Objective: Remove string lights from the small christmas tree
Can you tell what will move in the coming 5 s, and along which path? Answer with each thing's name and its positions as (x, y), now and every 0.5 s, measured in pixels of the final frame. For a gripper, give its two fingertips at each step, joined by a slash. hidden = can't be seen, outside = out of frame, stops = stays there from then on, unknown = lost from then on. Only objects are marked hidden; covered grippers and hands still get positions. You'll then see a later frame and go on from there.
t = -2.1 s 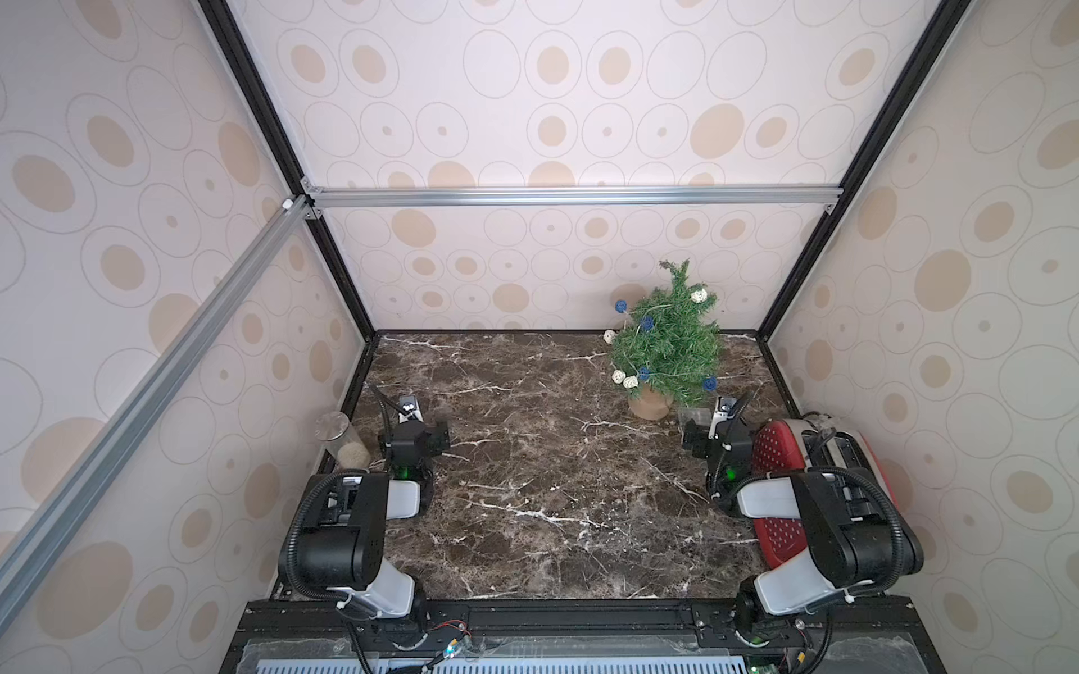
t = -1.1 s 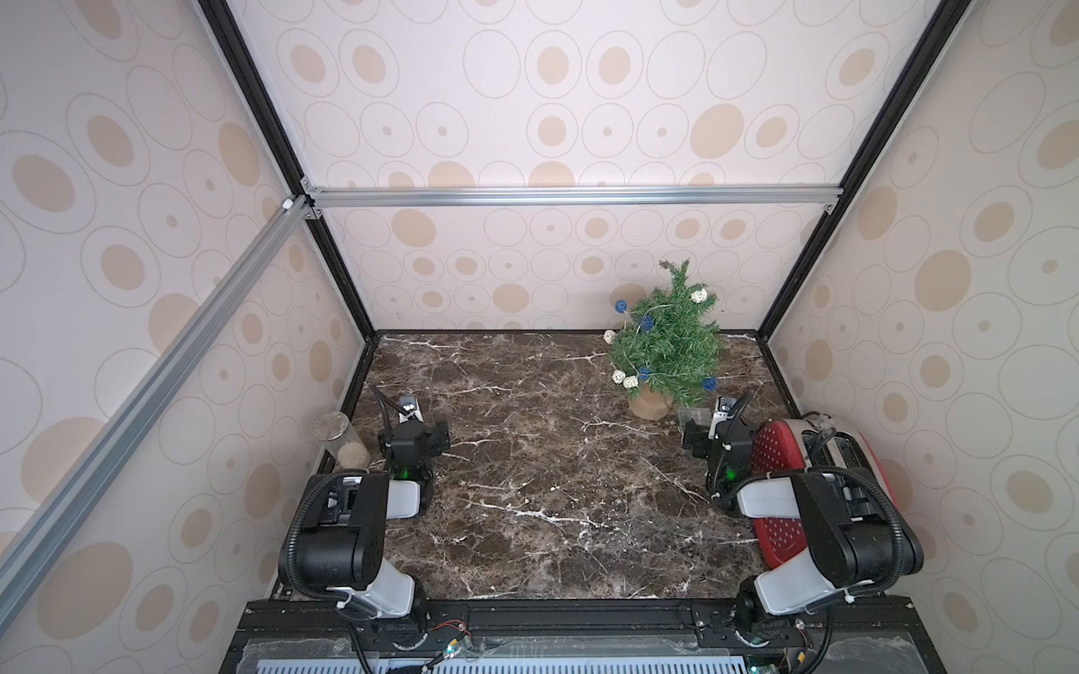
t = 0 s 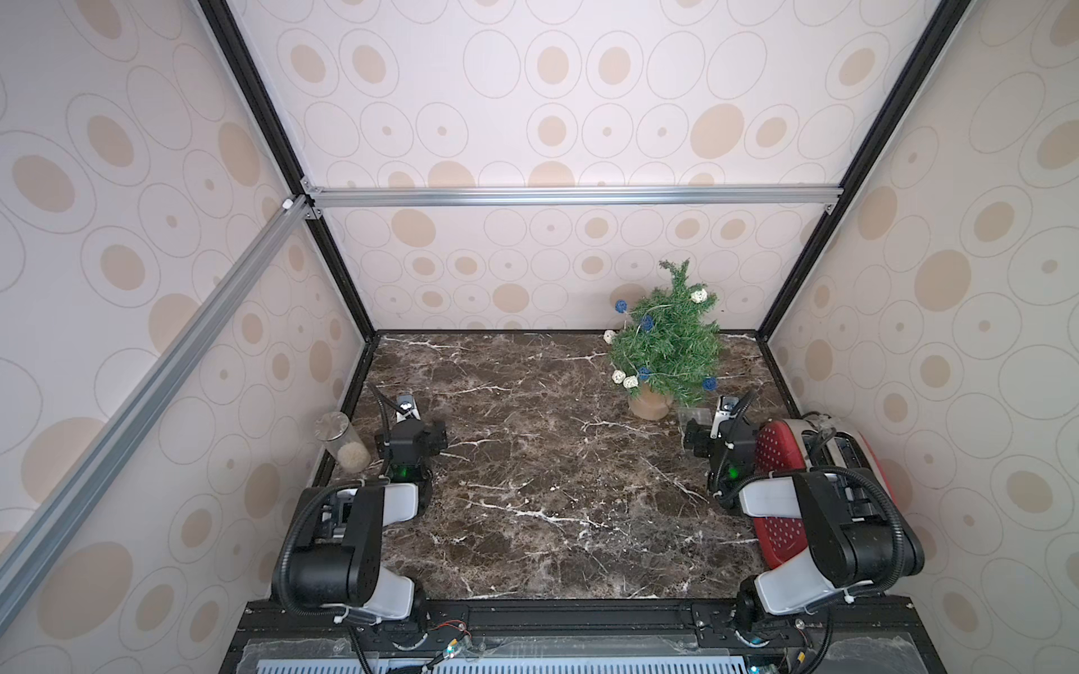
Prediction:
small christmas tree: (666, 344) (666, 344) (666, 344) (666, 344) (666, 344) (666, 344) (658, 344) (645, 346) (632, 349) (601, 369) (587, 379)
blue and white ball string lights: (658, 352) (658, 352) (658, 352) (658, 352) (658, 352) (658, 352) (650, 352) (638, 354) (625, 357) (594, 378) (579, 386)
robot's left gripper: (391, 426)/(433, 419) (378, 399)/(418, 377) (395, 396)/(415, 366) (401, 378)/(424, 350) (414, 382)/(441, 356) (419, 380)/(448, 355) (420, 379)/(449, 354) (419, 376)/(449, 351) (421, 379)/(451, 355) (421, 380)/(452, 356) (434, 385)/(464, 363)
robot's right gripper: (698, 419)/(740, 424) (701, 412)/(745, 418) (699, 415)/(741, 422) (726, 376)/(765, 397) (742, 294)/(765, 319) (717, 322)/(727, 337) (683, 343)/(691, 356) (656, 375)/(664, 387) (631, 377)/(637, 388) (598, 395)/(605, 405) (581, 401)/(590, 412)

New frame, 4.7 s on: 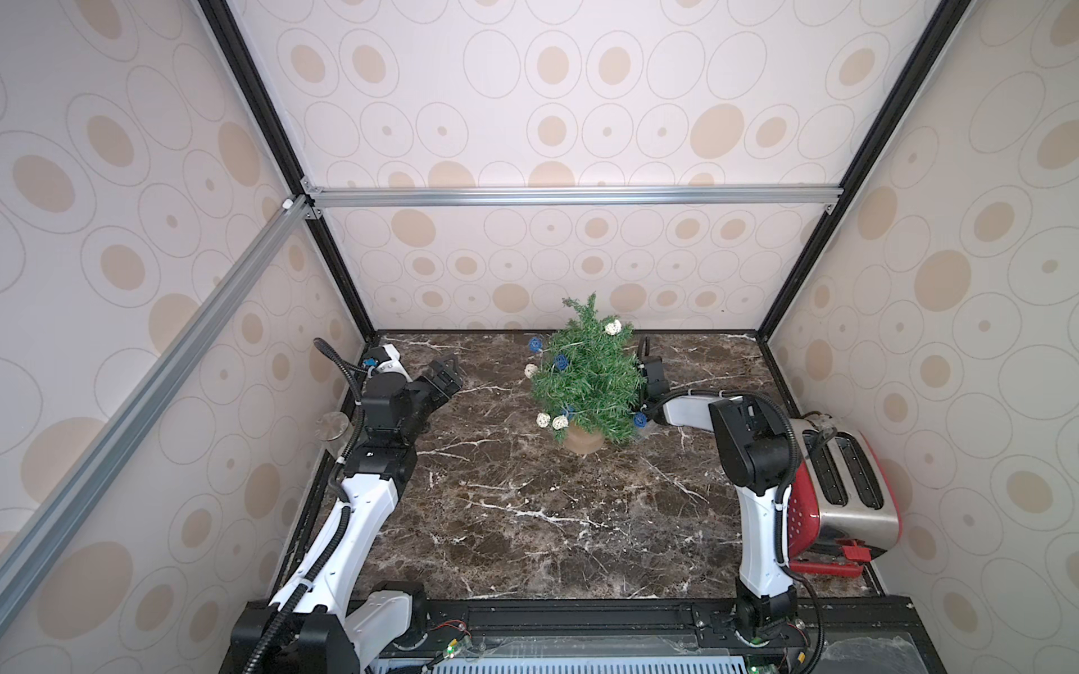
robot's left gripper: (425, 381)/(455, 357) (435, 387)/(465, 365) (432, 380)/(465, 359) (435, 381)/(468, 361) (463, 381)/(494, 369) (494, 383)/(519, 381) (511, 397)/(534, 400) (523, 388)/(535, 390) (522, 380)/(523, 380) (513, 373)/(515, 373) (506, 345)/(508, 346)
robot's right gripper: (585, 398)/(592, 408) (592, 390)/(602, 403) (622, 369)/(635, 384) (651, 359)/(670, 377) (674, 362)/(697, 382) (662, 355)/(683, 368) (655, 356)/(676, 368) stops

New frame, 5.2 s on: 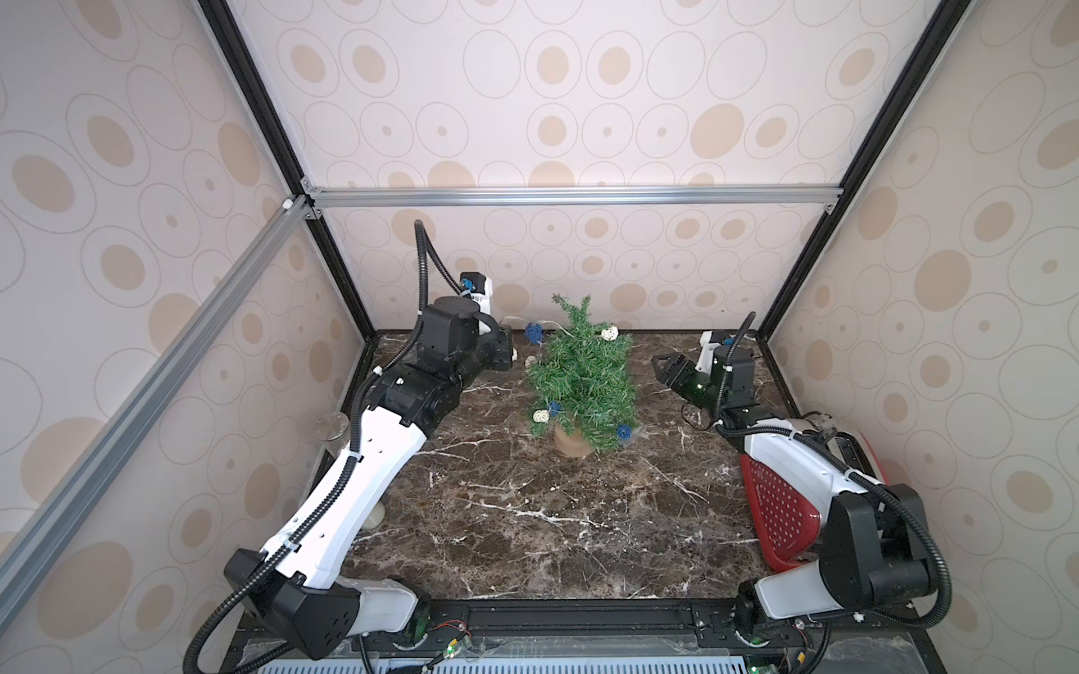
blue and white ball string lights: (570, 376) (573, 374) (587, 374) (599, 366) (605, 350) (609, 352) (609, 347) (601, 342) (591, 339) (579, 334) (552, 339)
robot's left gripper: (504, 329)/(505, 329) (534, 336)/(536, 336) (594, 332)/(596, 332) (640, 305)/(641, 305) (655, 253)/(656, 253) (670, 260)/(671, 260) (671, 246)/(672, 246) (667, 248)/(668, 248) (639, 234)/(639, 234) (578, 214)/(579, 213) (497, 191)/(499, 191)
robot's right gripper: (655, 358)/(674, 370) (657, 358)/(676, 371) (660, 358)/(678, 372) (661, 361)/(679, 375) (661, 364)/(679, 377) (658, 361)/(674, 373) (634, 335)/(646, 328) (621, 297)/(629, 293) (612, 271)/(613, 271) (600, 264)/(608, 262) (603, 281)/(612, 281)

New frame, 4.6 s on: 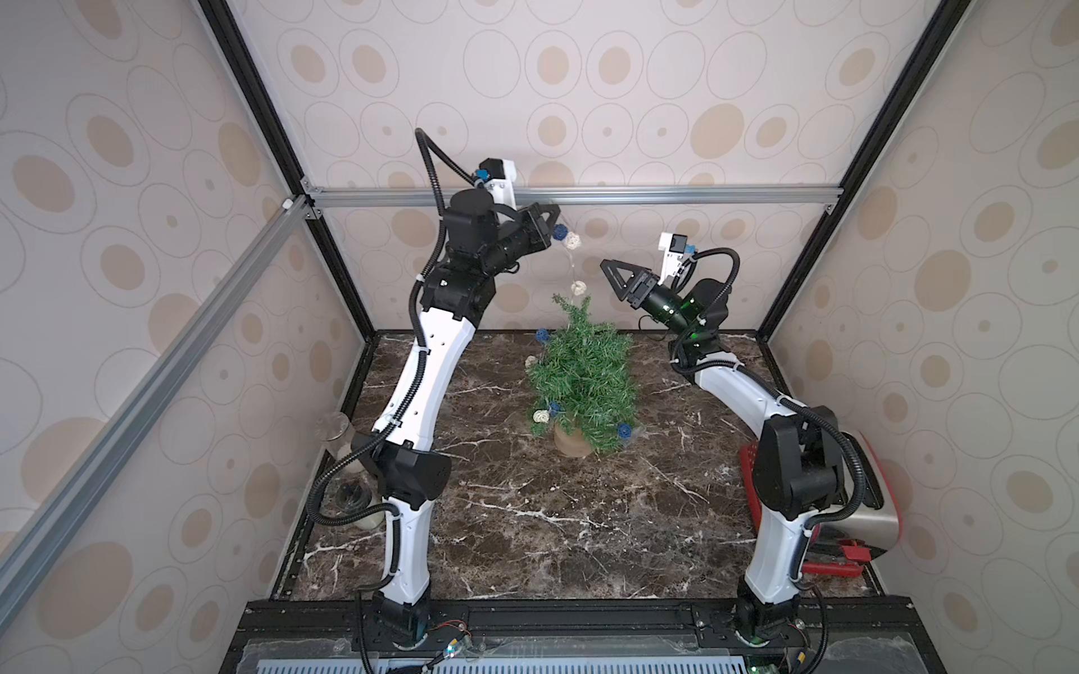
blue and white ball string lights: (572, 330) (547, 341) (522, 351) (507, 356) (506, 352) (504, 349) (509, 349) (513, 349) (535, 370) (568, 387) (599, 387)
robot's left gripper: (556, 208)/(557, 208) (490, 192)/(491, 192) (458, 231)/(459, 230) (444, 239)/(445, 239) (459, 241)/(459, 241) (463, 239)/(464, 238) (469, 236)/(469, 235) (477, 238)/(477, 238) (502, 261)/(503, 261) (538, 280)/(538, 280) (552, 280)/(553, 280)
robot's right gripper: (600, 266)/(608, 264) (609, 283)/(618, 284) (624, 299)/(635, 298) (604, 362)/(618, 345) (512, 444)/(532, 410) (492, 407)/(519, 376) (484, 385)/(507, 362) (501, 365)/(501, 365) (532, 387)/(532, 387) (583, 408)/(583, 408) (634, 407)/(634, 407)

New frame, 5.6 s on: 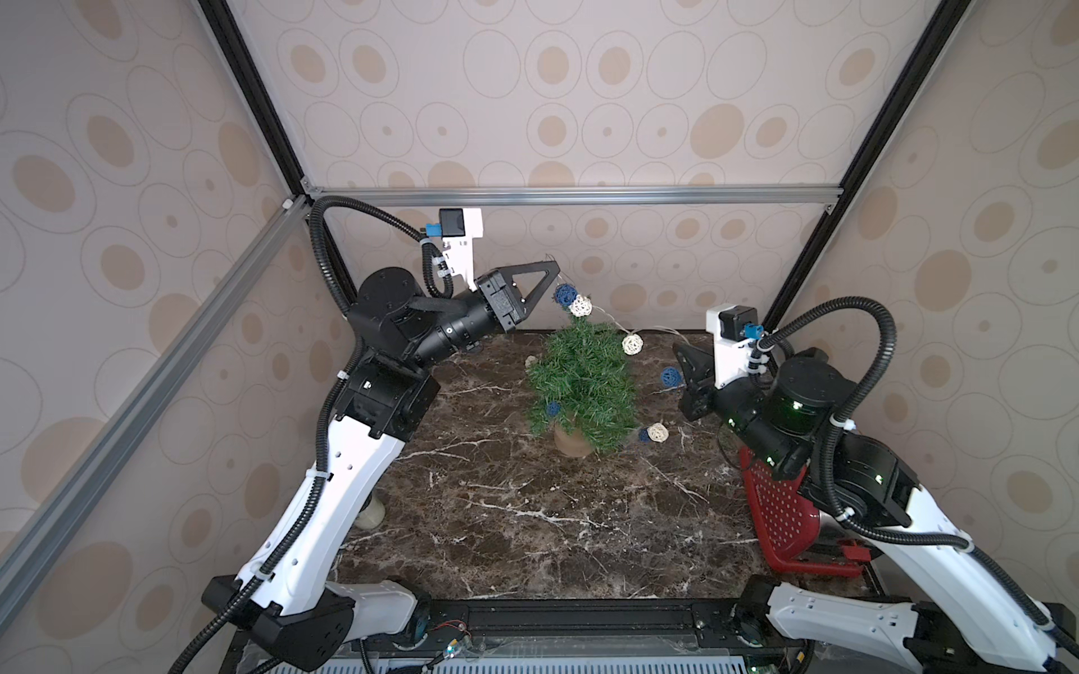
blue and white ball string lights: (624, 364) (646, 340) (663, 320) (654, 301) (648, 294) (649, 300) (637, 304) (618, 304) (610, 322) (599, 320) (591, 321)
robot's left gripper: (560, 268)/(560, 268) (569, 242)/(570, 242) (578, 229)/(579, 229) (569, 202)/(569, 202) (594, 212)/(594, 211) (601, 224)/(602, 224) (574, 223)/(575, 222) (550, 231)/(550, 231) (546, 264)/(559, 252) (568, 263)/(580, 254) (583, 286)/(599, 284)
robot's right gripper: (672, 345)/(672, 345) (705, 301)/(705, 301) (721, 280)/(721, 280) (699, 252)/(699, 252) (683, 217)/(683, 217) (688, 211)/(688, 211) (665, 212)/(665, 212) (633, 205)/(633, 205) (612, 232)/(612, 232) (604, 224)/(604, 224) (584, 227)/(584, 227)

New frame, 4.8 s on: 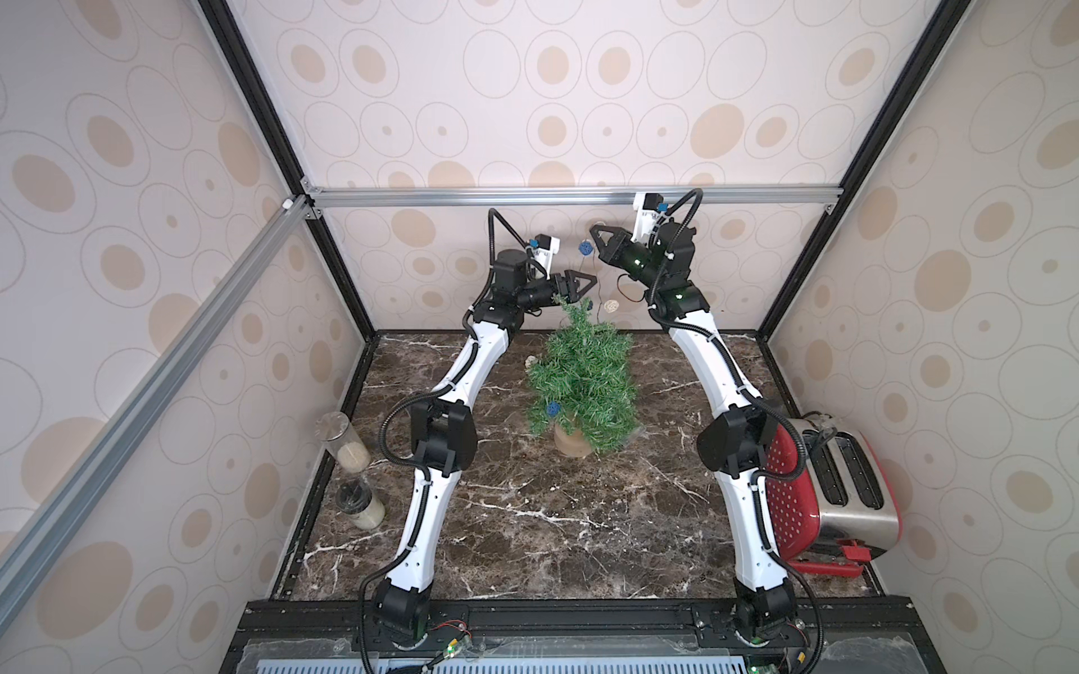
blue and white ball string lights: (593, 320) (585, 322) (583, 320) (582, 298) (580, 305) (580, 316) stops
robot's left gripper: (581, 282)/(596, 279) (585, 284)/(596, 284) (585, 273)/(586, 273) (583, 241)/(584, 241) (583, 251)/(584, 251) (583, 268)/(583, 268) (582, 265)/(583, 265) stops
robot's right gripper: (591, 226)/(591, 226) (577, 229)/(577, 229) (576, 242)/(578, 243) (613, 241)/(625, 245) (645, 284)/(663, 294) (653, 338)/(671, 350) (647, 374)/(660, 382) (619, 398)/(633, 402) (612, 388)/(624, 391) (617, 382)/(620, 382) (627, 382)/(627, 382)

